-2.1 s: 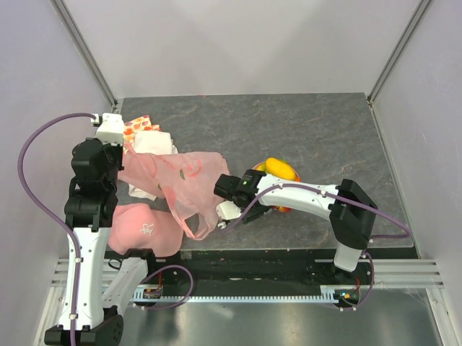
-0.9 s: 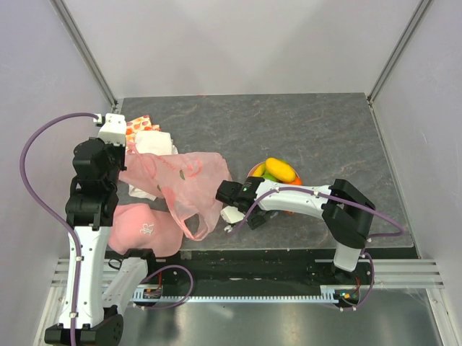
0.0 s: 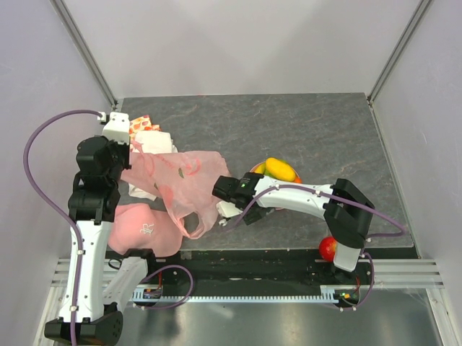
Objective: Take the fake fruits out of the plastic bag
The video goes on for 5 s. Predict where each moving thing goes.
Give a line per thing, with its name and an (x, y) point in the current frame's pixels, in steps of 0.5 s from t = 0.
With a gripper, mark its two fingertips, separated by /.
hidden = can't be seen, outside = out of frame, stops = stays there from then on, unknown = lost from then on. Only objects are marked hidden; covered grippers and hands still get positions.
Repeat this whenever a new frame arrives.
pink plastic bag: (184, 184) (185, 183) (186, 183) (185, 181) (183, 183) (180, 193) (175, 205) stops
robot's left gripper: (120, 144)/(120, 144) (124, 144)/(124, 144) (130, 144)/(133, 144) (126, 143)/(139, 145) (116, 69)/(149, 85) (248, 116)/(252, 147) (310, 218)/(294, 239) (335, 224)/(330, 244) (330, 229)/(335, 246) (333, 239)/(334, 245) (328, 231)/(331, 242)
robot's right gripper: (271, 202)/(259, 180) (284, 189)/(278, 164) (327, 208)/(336, 184) (318, 233)/(322, 214) (327, 201)/(343, 191) (348, 163)/(364, 166) (355, 154)/(369, 160) (358, 158)/(371, 164) (365, 153)/(377, 160) stops

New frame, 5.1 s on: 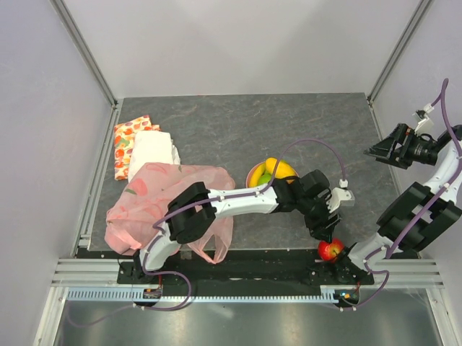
red apple: (331, 249) (331, 249) (331, 249) (332, 249) (338, 249) (349, 249) (375, 250) (399, 253) (401, 254) (405, 252) (406, 251)
robot's left gripper: (328, 231)/(331, 243) (330, 238)/(335, 251) (332, 240)/(332, 240) (321, 232)/(324, 251) (335, 237)/(334, 256) (336, 240)/(338, 258) (336, 233)/(336, 234) (329, 184)/(333, 197) (312, 191)/(316, 204) (305, 181)/(309, 194) (301, 178)/(306, 191)
robot's right gripper: (366, 151)/(377, 157) (365, 151)/(377, 158) (365, 150)/(377, 157) (365, 150)/(377, 157) (364, 151)/(375, 159) (364, 151)/(375, 159) (365, 153)/(377, 160) (380, 219)/(404, 218) (385, 249)/(407, 243) (394, 255)/(417, 245) (398, 251)/(412, 239)

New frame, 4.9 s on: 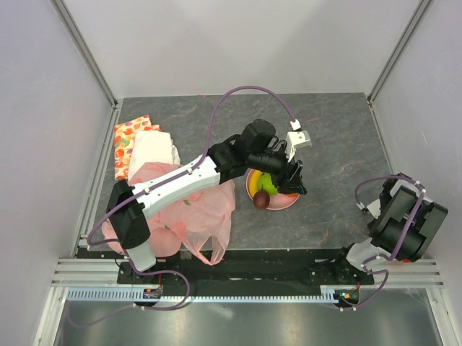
pink plastic bag: (175, 205) (175, 205) (175, 205) (175, 205) (175, 205) (175, 205) (175, 205) (175, 206) (175, 207) (182, 188) (206, 183)
red apple: (406, 251) hidden hidden hidden (279, 201) stops
robot's left gripper: (302, 179)/(307, 192) (269, 146)/(277, 156) (225, 111)/(235, 119) (211, 113)/(222, 121) (208, 112)/(220, 120) (210, 113)/(221, 121) (211, 114)/(224, 123) (163, 158)/(177, 176) (121, 171)/(140, 190) (129, 173)/(145, 193) (161, 180)/(175, 199)
robot's right gripper: (398, 255)/(413, 244) (354, 182)/(365, 165) (290, 212)/(288, 191) (285, 211)/(280, 192) (287, 210)/(282, 192) (289, 212)/(281, 188) (296, 209)/(289, 184) (263, 189)/(268, 160) (222, 197)/(231, 177) (225, 137)/(225, 137) (228, 149)/(241, 138)

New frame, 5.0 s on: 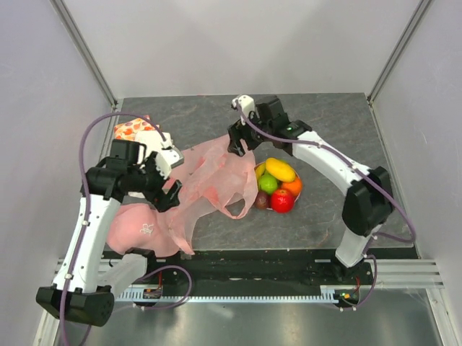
pink plastic bag: (207, 183) (203, 183) (201, 184) (200, 183) (200, 183) (202, 166) (206, 150) (214, 141) (223, 133) (224, 149) (218, 147)
green grape bunch: hidden hidden hidden hidden hidden (196, 169) (199, 165) hidden hidden (207, 163) (209, 161)
robot's left gripper: (163, 182)/(178, 201) (149, 176)/(172, 185) (143, 163)/(168, 168) (143, 164)/(168, 169) (143, 166)/(168, 171) (153, 174)/(175, 181) (175, 183)/(193, 195) (185, 176)/(185, 176) (188, 116)/(188, 116) (186, 160)/(186, 160) (188, 159)/(188, 159)
robot's right gripper: (229, 149)/(242, 137) (240, 218)/(236, 199) (242, 228)/(236, 213) (235, 221)/(231, 208) (232, 214)/(231, 211) (222, 172)/(222, 172) (222, 126)/(222, 126) (229, 125)/(229, 125) (266, 100)/(266, 100) (233, 148)/(235, 140) (223, 171)/(223, 168)

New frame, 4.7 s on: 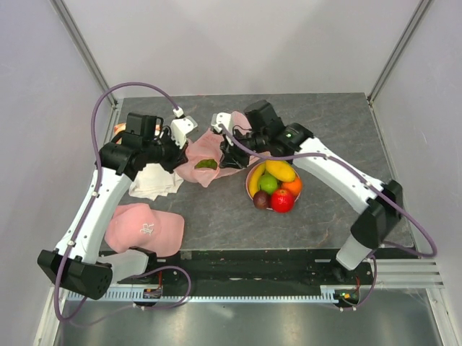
pink plastic bag: (220, 149) (216, 145) (203, 150) (204, 151) (202, 151) (201, 153) (200, 156) (202, 160) (209, 176) (214, 179) (215, 178)
green grape bunch: (206, 165) (210, 158) (205, 160) (201, 164) (197, 169) (197, 171) (198, 170) (199, 167) (205, 180) (207, 182) (209, 180)
robot's left gripper: (188, 160)/(188, 160) (189, 157)/(189, 157) (183, 184)/(183, 184) (180, 188)/(180, 188) (178, 187)/(178, 187) (180, 188)/(180, 188) (180, 189)/(180, 189) (177, 194)/(177, 194) (180, 193)/(180, 193) (179, 198)/(179, 198) (182, 191)/(182, 191)
robot's right gripper: (220, 165)/(221, 161) (225, 159)/(226, 157) (220, 160)/(224, 156) (195, 162)/(204, 156) (194, 180)/(212, 169) (194, 172)/(211, 163) (200, 168)/(200, 168) (208, 165)/(208, 165) (210, 181)/(214, 176) (212, 181)/(218, 171) (203, 174)/(208, 166)

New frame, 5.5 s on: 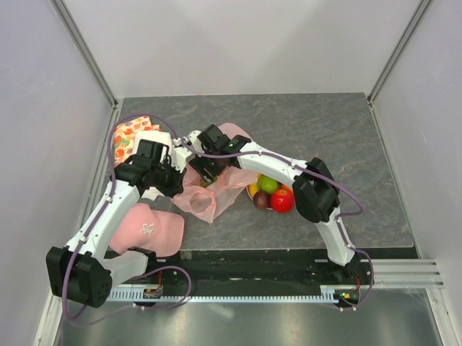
pink plastic bag: (216, 174) (216, 172) (215, 172) (215, 172) (215, 172) (215, 168) (216, 162) (210, 153) (194, 140) stops
green grape bunch: (209, 181) hidden hidden hidden (206, 172) (216, 155) (233, 128) (252, 123) (273, 153) (265, 163) (270, 173)
robot's left gripper: (183, 190)/(183, 190) (182, 187)/(182, 187) (181, 190)/(181, 190) (181, 190)/(181, 190) (183, 185)/(183, 185) (183, 179)/(183, 179) (183, 178)/(183, 178) (162, 154)/(162, 154) (159, 142)/(159, 142) stops
robot's right gripper: (204, 180)/(215, 167) (204, 183)/(213, 173) (203, 185)/(209, 177) (206, 181)/(206, 181) (202, 167)/(202, 167) (204, 155)/(204, 155) (221, 118)/(221, 118) (266, 112)/(266, 112) (272, 141)/(272, 141) (272, 155)/(272, 155) (276, 162)/(276, 162)

